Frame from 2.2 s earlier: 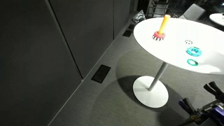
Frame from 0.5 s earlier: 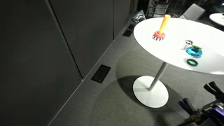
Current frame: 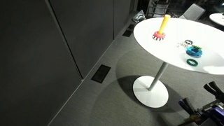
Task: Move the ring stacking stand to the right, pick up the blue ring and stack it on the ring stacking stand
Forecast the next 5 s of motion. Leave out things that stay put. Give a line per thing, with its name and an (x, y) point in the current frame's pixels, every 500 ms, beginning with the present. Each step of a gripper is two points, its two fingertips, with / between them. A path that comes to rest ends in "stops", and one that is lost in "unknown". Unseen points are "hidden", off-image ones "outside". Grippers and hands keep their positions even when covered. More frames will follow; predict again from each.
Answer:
gripper: outside outside outside outside (195, 1)/(183, 1) (186, 8)/(175, 9) (180, 14)/(170, 14) (176, 17)/(166, 18) (173, 17)/(164, 18) (169, 19)/(165, 19) (171, 17)/(166, 17)

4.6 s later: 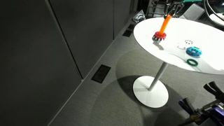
ring stacking stand with orange post: (162, 30) (164, 29) (165, 28) (167, 31) (170, 33) (173, 36) (174, 39) stops
gripper: (170, 19)/(165, 19) (172, 16)/(167, 16) (172, 15)/(167, 15) (173, 18)/(168, 19) (177, 20)/(172, 21) (181, 23)/(176, 24) (182, 26)/(177, 27) (185, 24)/(176, 26) (193, 15)/(181, 17) (203, 14)/(191, 16) (204, 19)/(192, 21)

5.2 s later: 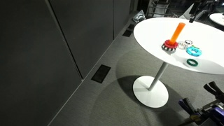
blue ring: (194, 51) (194, 51) (194, 51) (194, 51) (194, 51) (194, 51) (194, 51) (194, 52) (195, 53) (195, 49) (194, 44)
gripper: (203, 21)/(191, 23) (199, 25)/(189, 27) (199, 25)/(189, 27) (198, 29)/(188, 31) (200, 37)/(190, 39) (200, 44)/(190, 46) (196, 50)/(186, 53) (195, 52)/(186, 55) (192, 55)/(188, 55) (192, 51)/(189, 52) (191, 46)/(188, 47)

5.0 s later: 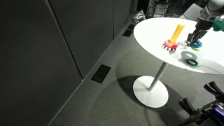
blue ring: (194, 44) (196, 35) (198, 27) (199, 19) (195, 16) (189, 17) (184, 19) (183, 20) stops
gripper: (191, 46)/(188, 47) (191, 38)/(187, 39) (193, 30)/(190, 31) (195, 22)/(191, 22) (192, 17)/(188, 17) (185, 18)/(182, 19) (181, 21)/(177, 21) (180, 22)/(176, 23) stops

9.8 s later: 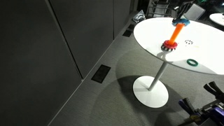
blue ring: (181, 22) (183, 22) (184, 23) (185, 23) (186, 23) (187, 23) (189, 23) (190, 24) (190, 25) (184, 31) (177, 37)
gripper: (177, 21)/(174, 23) (179, 21)/(175, 23) (180, 22)/(177, 24) (181, 22)/(177, 24) (181, 21)/(177, 24) (182, 22)/(178, 24) (185, 21)/(180, 24) (185, 21)/(181, 24) (185, 23)/(181, 25) (189, 20)/(178, 26) (188, 22)/(175, 29)

